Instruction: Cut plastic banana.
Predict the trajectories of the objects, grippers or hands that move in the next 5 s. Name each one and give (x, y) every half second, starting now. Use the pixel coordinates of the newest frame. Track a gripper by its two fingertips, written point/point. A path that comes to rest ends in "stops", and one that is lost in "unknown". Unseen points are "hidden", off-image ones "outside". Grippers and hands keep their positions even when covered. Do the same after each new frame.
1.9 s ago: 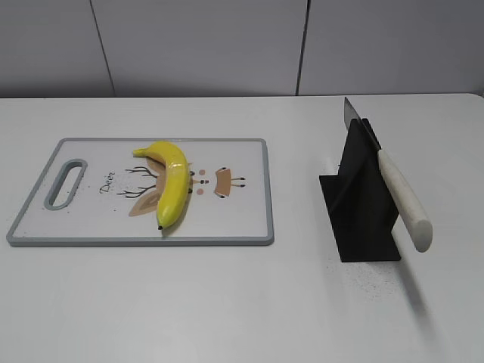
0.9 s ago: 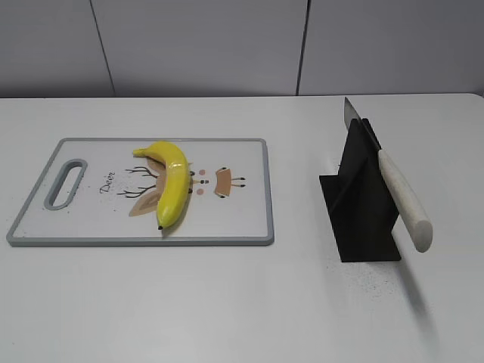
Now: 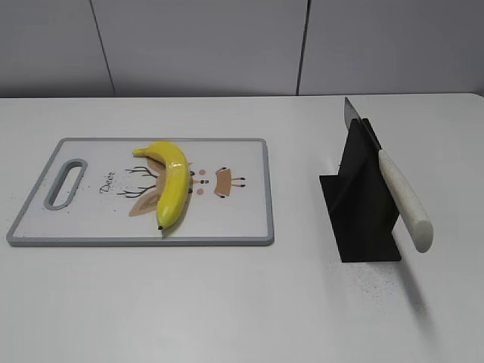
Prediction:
white-handled knife: (386, 169) (386, 169) (386, 169) (386, 169) (386, 169) (386, 169) (386, 169) (386, 169) (396, 167) (406, 136) (395, 88)
robot's right gripper: outside outside outside outside (404, 192)/(461, 192) (388, 223)/(439, 221) (386, 230)/(422, 230) (394, 230)/(410, 230) (401, 224)/(418, 225) (418, 204)/(436, 205) (411, 121)/(428, 121)

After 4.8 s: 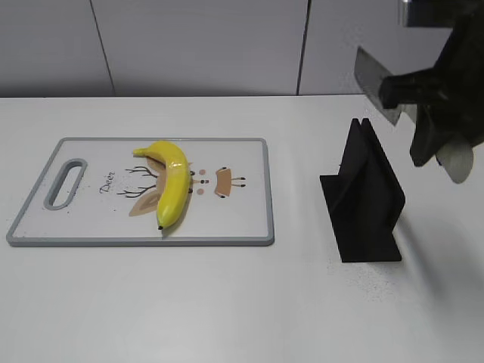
white-handled knife: (411, 113) (377, 60) (325, 72) (270, 56) (227, 67) (211, 90) (204, 106) (198, 122) (199, 129) (203, 145) (203, 153)
robot's left gripper: outside outside outside outside outside (88, 31)/(94, 65) (122, 89)/(123, 117) (131, 110)/(131, 134) (132, 127)/(132, 129) (139, 143)/(139, 144) (164, 175)/(164, 175)
robot's right gripper: (418, 164)/(435, 164) (412, 113)/(426, 109) (397, 109)/(402, 99) (333, 84)/(337, 75) (300, 94)/(301, 86) (283, 126)/(283, 118) (276, 138)/(276, 130) (272, 139)/(272, 131) (271, 144)/(271, 137) (269, 150)/(269, 143) (275, 175)/(275, 168)

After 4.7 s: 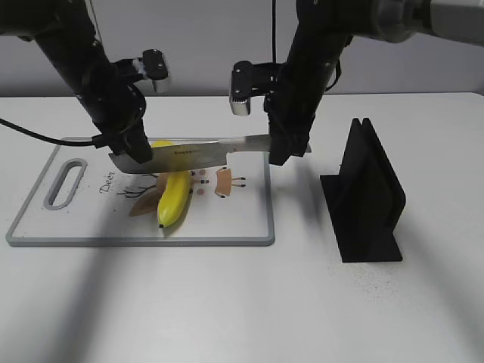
white-handled knife: (206, 153) (202, 153) (199, 153) (193, 141) (194, 124) (204, 110) (247, 54) (344, 19) (416, 78) (436, 115) (432, 114)
robot's left gripper: (150, 157)/(150, 158) (163, 176)/(163, 177) (159, 176)/(159, 176) (154, 150)/(153, 156) (156, 94)/(160, 133) (81, 61)/(109, 97) outside/(33, 120) outside outside outside outside
robot's right gripper: (271, 162)/(271, 154) (275, 174)/(275, 167) (272, 170)/(271, 163) (265, 156)/(265, 149) (263, 138)/(263, 131) (278, 131)/(278, 123) (301, 89)/(308, 83) (371, 67)/(384, 63) (454, 145)/(472, 143) (467, 196)/outside (459, 191)/(477, 191)

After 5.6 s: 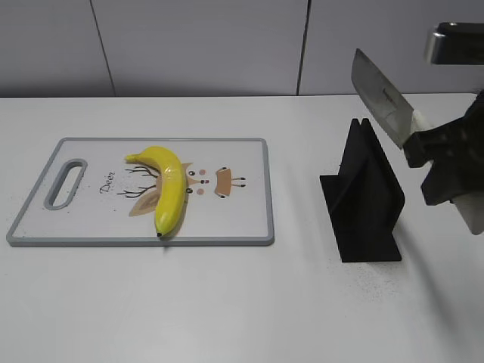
white-handled knife: (416, 135) (407, 144) (401, 159) (389, 171) (386, 170) stops
robot's right gripper: (432, 194)/(449, 194) (412, 201)/(428, 202) (406, 217)/(422, 218) (393, 225)/(408, 225) (378, 212)/(428, 212) (415, 222)/(471, 214) outside outside outside stops

